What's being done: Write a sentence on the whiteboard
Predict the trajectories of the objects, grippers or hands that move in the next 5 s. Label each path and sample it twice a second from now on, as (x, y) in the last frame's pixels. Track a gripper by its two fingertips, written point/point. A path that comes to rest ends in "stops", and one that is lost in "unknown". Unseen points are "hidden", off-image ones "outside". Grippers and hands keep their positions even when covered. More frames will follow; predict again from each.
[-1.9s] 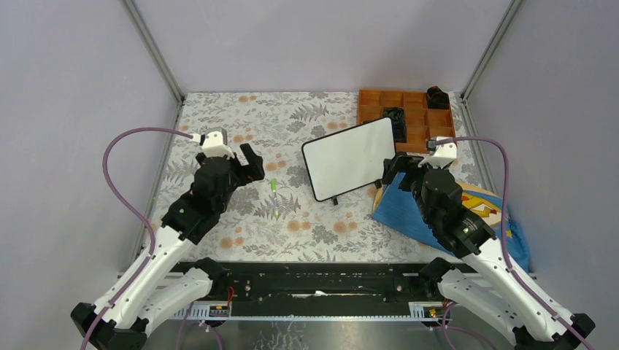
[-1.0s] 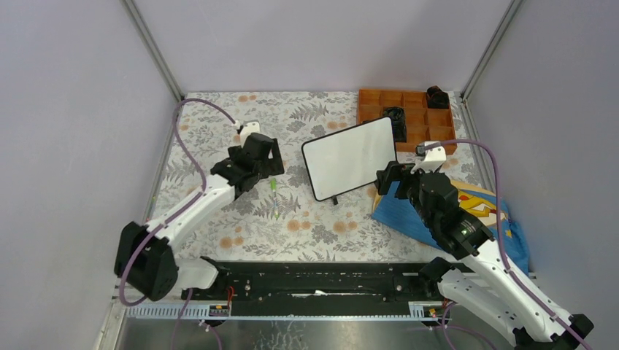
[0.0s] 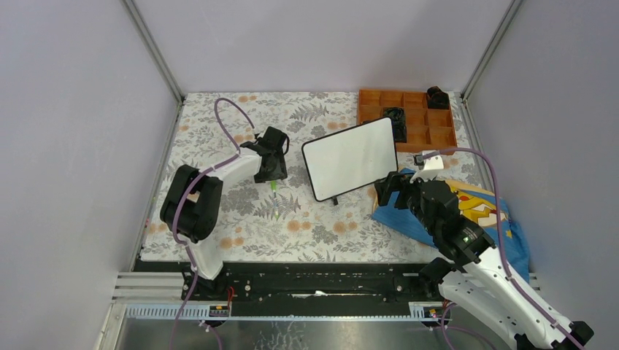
small whiteboard: (349, 160) (349, 160) (349, 160) (349, 160) (349, 160) (348, 160) (333, 161) (327, 161) stops
robot's left gripper: (264, 180)/(279, 177) (250, 170)/(269, 164) (221, 173)/(244, 166) (222, 171)/(245, 165) (221, 171)/(244, 165) (221, 171)/(245, 165) (221, 170)/(245, 164) (221, 171)/(244, 164) (221, 171)/(245, 165) (221, 171)/(245, 165) (251, 171)/(272, 169)
robot's right gripper: (376, 183)/(402, 181) (358, 196)/(379, 193) (332, 210)/(350, 203) (328, 199)/(341, 195) (330, 198)/(338, 196) (332, 200)/(335, 198) (316, 202)/(319, 201) (306, 200)/(309, 200) (301, 206)/(317, 202) (313, 200)/(335, 195) (359, 187)/(380, 189)

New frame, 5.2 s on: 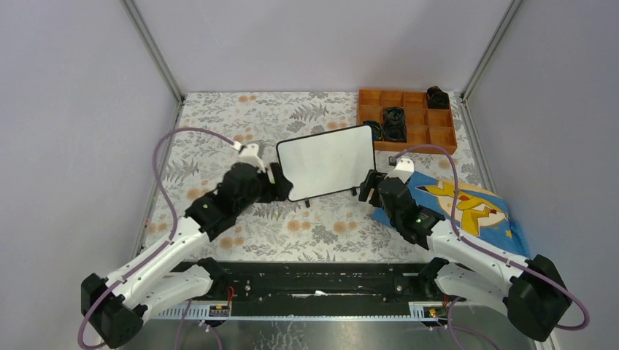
robot's left gripper: (272, 184)/(292, 184) (290, 205)/(309, 205) (296, 203)/(314, 203) (300, 203)/(315, 203) (301, 204)/(310, 204) stops
robot's right gripper: (362, 184)/(383, 187) (384, 165)/(401, 173) (387, 160)/(400, 171) (385, 155)/(397, 166) (382, 153)/(393, 165) (382, 155)/(393, 165) (384, 156)/(396, 166) (384, 159)/(392, 166) (379, 160)/(386, 166) (375, 161)/(379, 164) (373, 162)/(378, 166)

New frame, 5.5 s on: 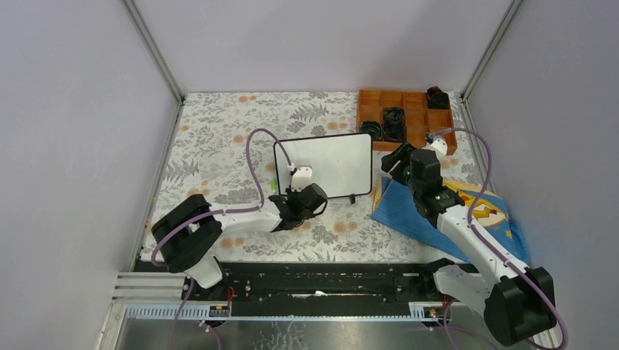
robot's left gripper: (302, 206)/(308, 206) (297, 206)/(311, 207) (251, 182)/(276, 175) (238, 174)/(265, 170) (235, 179)/(261, 175) (236, 179)/(262, 175) (238, 182)/(264, 178) (253, 215)/(271, 209) (267, 213)/(283, 210) stops
robot's right gripper: (383, 158)/(398, 167) (384, 169)/(400, 175) (354, 197)/(369, 195) (352, 208)/(365, 207) (346, 201)/(356, 199) (346, 199)/(355, 198) (350, 196)/(367, 194) (363, 203)/(381, 201) stops

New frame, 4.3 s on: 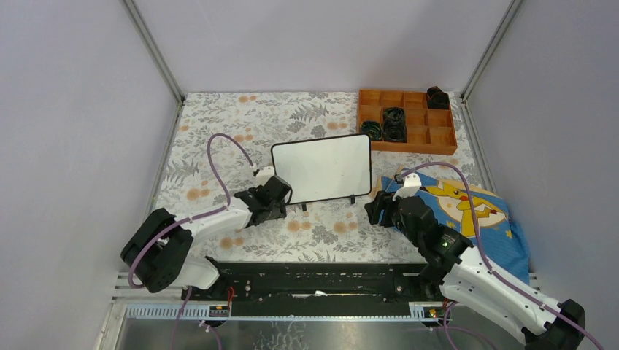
robot's left gripper: (265, 212)/(280, 210) (269, 210)/(280, 209) (270, 211)/(276, 210) (269, 217)/(271, 216) (262, 223)/(277, 221) (261, 213)/(275, 211) (266, 212)/(271, 212) (267, 222)/(274, 221) (267, 218)/(276, 217) stops

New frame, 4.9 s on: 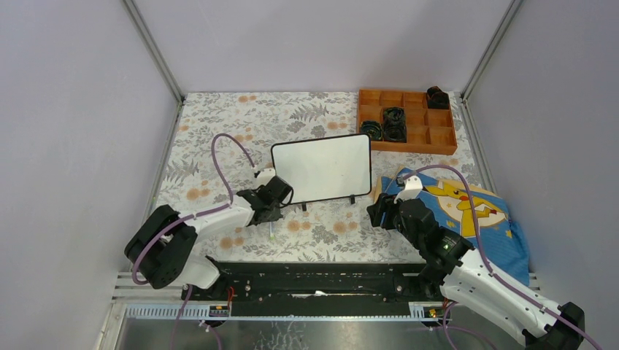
white marker pen: (271, 220) (267, 206) (263, 192) (261, 180) (268, 173) (276, 166) (281, 162) (280, 163) (280, 167) (297, 181) (312, 190)
green marker cap: hidden hidden hidden (257, 156) (264, 148) (271, 140) (275, 135) (272, 136) (272, 139) (286, 152) (302, 168)
robot's left gripper: (272, 215)/(273, 215) (268, 204)/(268, 204) (262, 179)/(263, 179) (261, 172)/(262, 172) (276, 162)/(276, 162) (283, 158)/(284, 158) (283, 153)/(283, 153) (280, 153)/(280, 153) (278, 154)/(278, 155) (279, 153)/(284, 167) (308, 161)/(313, 173)
robot's right gripper: (368, 208)/(384, 206) (369, 207)/(385, 205) (324, 166)/(340, 156) (302, 150)/(317, 144) (319, 167)/(332, 158) (307, 175)/(313, 163) (290, 175)/(290, 164) (283, 169)/(281, 163) (275, 175)/(274, 173) (298, 188)/(298, 188) (314, 199)/(314, 199)

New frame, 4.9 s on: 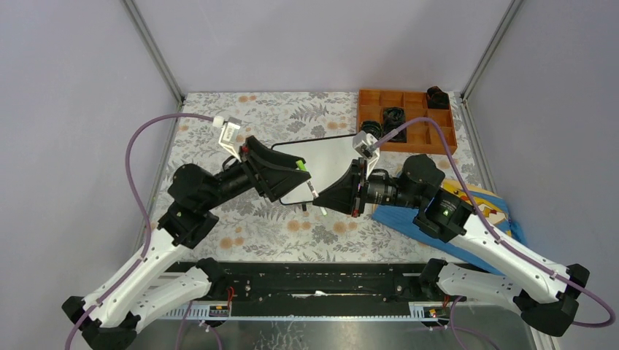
white marker pen: (312, 189) (311, 191) (310, 192) (310, 193) (307, 194) (306, 194) (310, 197) (318, 205) (344, 197) (357, 196) (359, 198)
green marker cap: (302, 167) (300, 170) (299, 171) (298, 171) (296, 172) (295, 172) (295, 176) (280, 164) hidden hidden hidden
robot's left gripper: (305, 160)/(310, 172) (304, 167)/(306, 175) (305, 168)/(307, 175) (308, 171)/(309, 172) (306, 173)/(306, 173) (302, 173)/(302, 173) (301, 178)/(301, 178) (288, 163)/(288, 163) (265, 170)/(265, 170) (247, 196)/(247, 196) (253, 203)/(253, 203)
robot's right gripper: (314, 199)/(314, 199) (311, 200)/(311, 200) (312, 201)/(312, 201) (312, 201)/(312, 201) (303, 196)/(307, 183) (297, 189)/(298, 187) (305, 193)/(305, 193) (312, 201)/(312, 201) (342, 188)/(342, 188) (355, 191)/(355, 191) (356, 193)/(356, 193)

